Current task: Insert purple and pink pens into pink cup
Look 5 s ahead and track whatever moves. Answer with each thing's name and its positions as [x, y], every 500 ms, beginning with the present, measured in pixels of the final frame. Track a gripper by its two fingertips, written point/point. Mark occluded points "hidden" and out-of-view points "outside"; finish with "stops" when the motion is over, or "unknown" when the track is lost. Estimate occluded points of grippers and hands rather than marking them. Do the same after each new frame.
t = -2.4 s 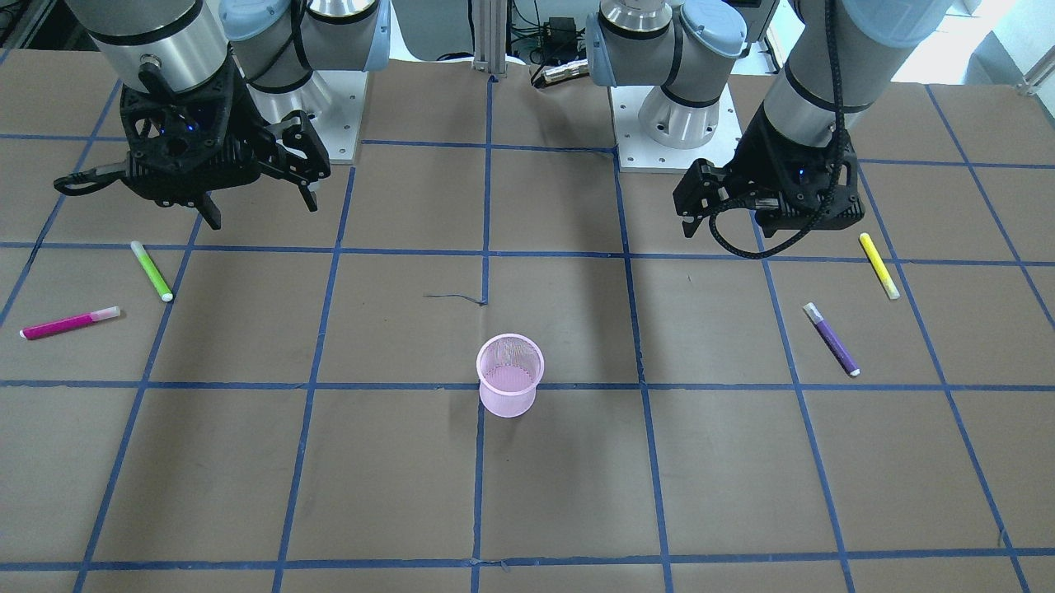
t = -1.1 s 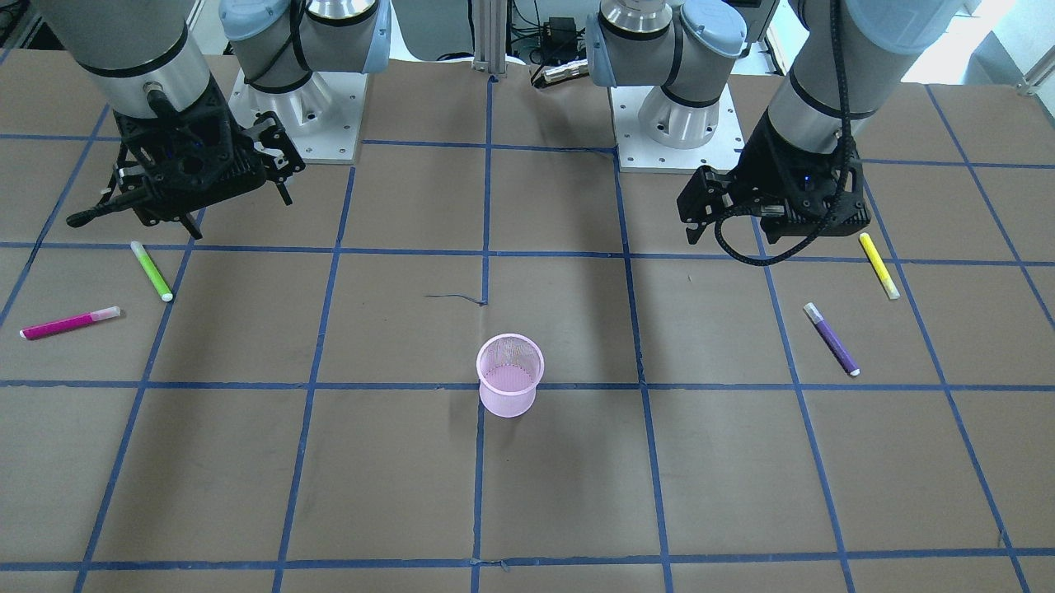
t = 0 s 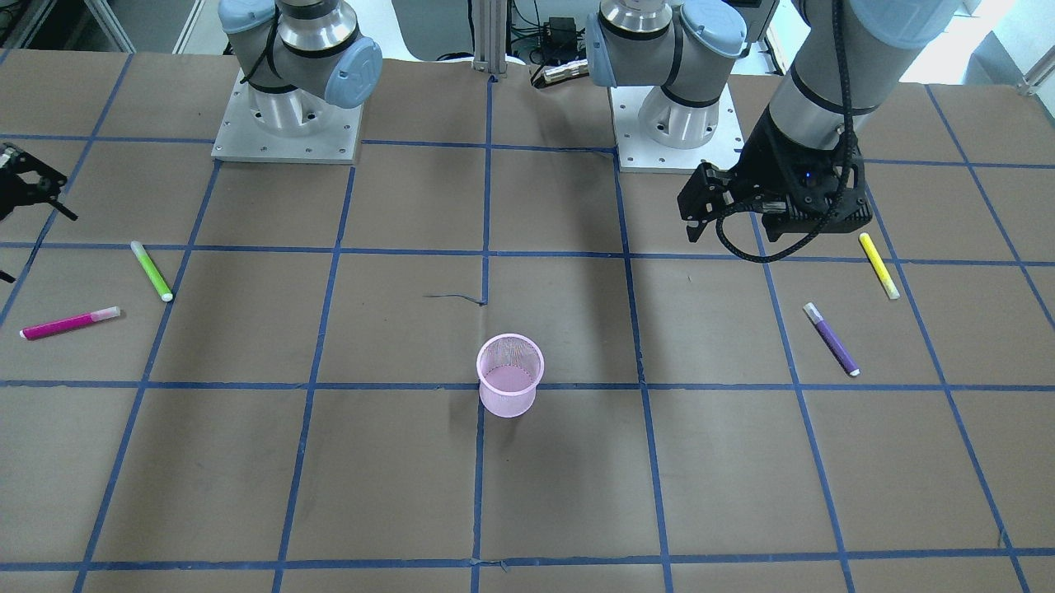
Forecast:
robot's left gripper: [764, 237]/[693, 237] [763, 236]/[692, 236] [763, 240]/[692, 240] [763, 242]/[692, 242] [763, 243]/[692, 243] [763, 243]/[692, 243] [768, 242]/[697, 243] [781, 238]/[709, 240] [799, 245]/[729, 250] [916, 278]/[857, 287] [915, 317]/[866, 330]
robot's right gripper: [51, 225]/outside [4, 252]/outside [16, 290]/[16, 340] [33, 303]/[42, 345] [41, 300]/[45, 342] [47, 301]/[49, 340] [52, 308]/[52, 337] [54, 311]/[54, 334] [55, 314]/[55, 332] [49, 317]/[48, 326] [31, 306]/[29, 316]

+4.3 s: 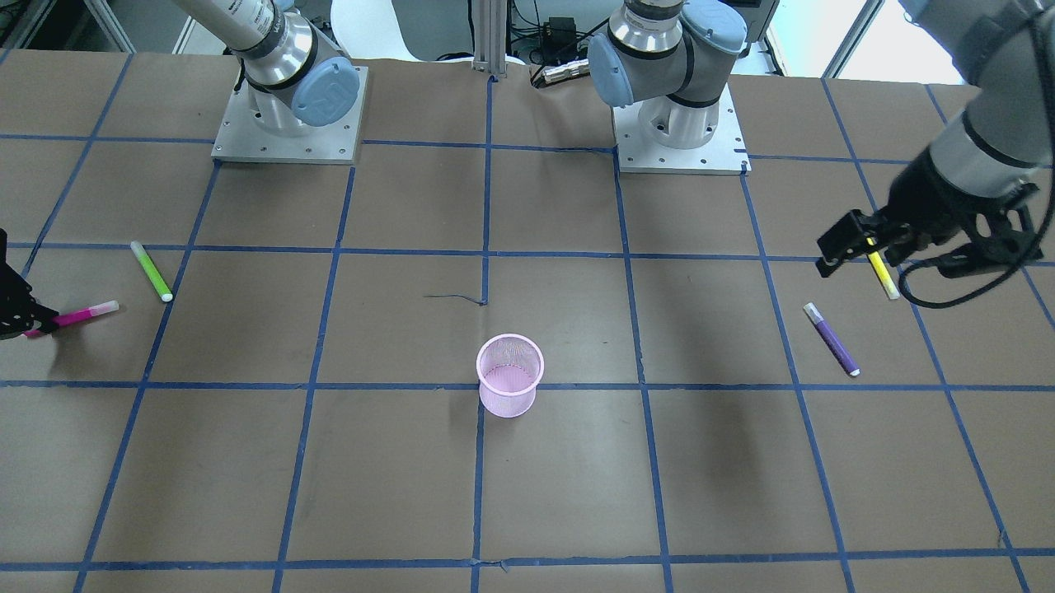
pink pen: [69, 318] [63, 308] [106, 300] [230, 298] [354, 295] [422, 313] [483, 332] [491, 345] [499, 359] [506, 372] [506, 372]
purple pen: [831, 339] [831, 339] [831, 339] [831, 339] [831, 339] [831, 339] [831, 340] [827, 351] [824, 363] [815, 374] [698, 378]
robot's left gripper: [888, 264]/[826, 274] [923, 305]/[872, 317] [897, 337]/[851, 350] [878, 350]/[836, 363] [870, 360]/[834, 372] [861, 365]/[836, 373] [860, 369]/[852, 372] [887, 389]/[877, 391] [861, 408]/[850, 410] [848, 408]/[837, 410] [756, 418]/[744, 421]
robot's right gripper: [53, 318]/[53, 326] [33, 311]/[32, 320] [52, 290]/[49, 301] [193, 279]/[190, 290] [333, 286]/[333, 296] [436, 316]/[437, 325] [469, 326]/[470, 335] [469, 329]/[470, 338] [466, 317]/[471, 346] [433, 298]/[431, 349] [308, 255]/[265, 307]

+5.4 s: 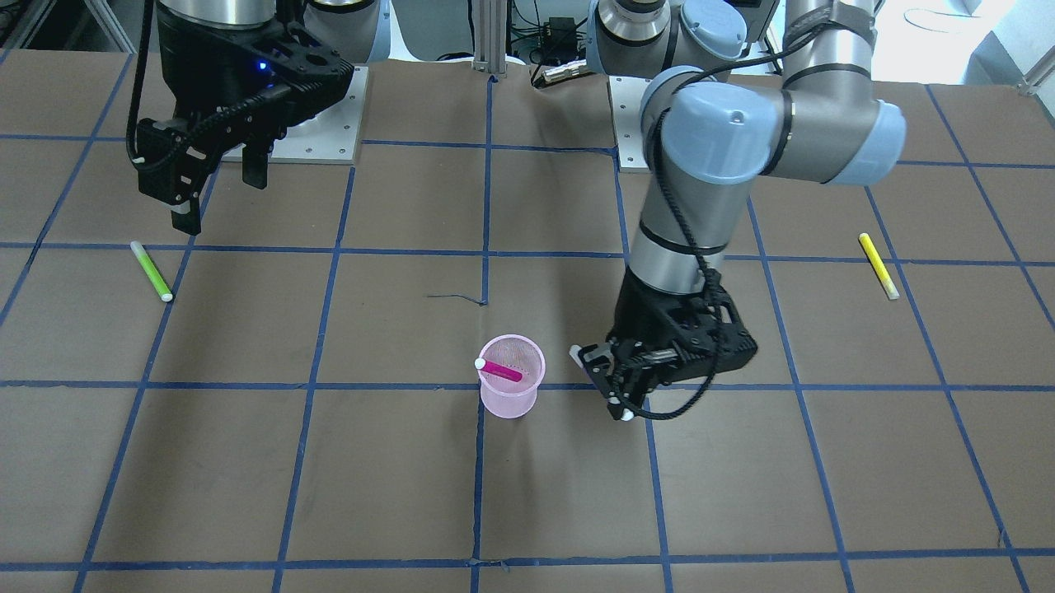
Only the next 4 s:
purple pen: [600, 382] [553, 375] [542, 370] [534, 367] [528, 368] [522, 372] stops
robot's left gripper: [639, 412]/[626, 415] [558, 392]/[546, 395] [556, 394]/[544, 397] [554, 388]/[543, 390] [554, 386]/[540, 389] [580, 376]/[521, 390] [627, 360]/[560, 377] [716, 303]/[645, 311] [765, 252]/[692, 252]
robot's right gripper: [255, 191]/[192, 234] [246, 166]/[175, 202] [293, 168]/[202, 194] [318, 166]/[221, 179] [302, 180]/[200, 185] [267, 236]/[170, 237] [278, 232]/[187, 224] [288, 214]/[199, 204] [291, 208]/[199, 203]

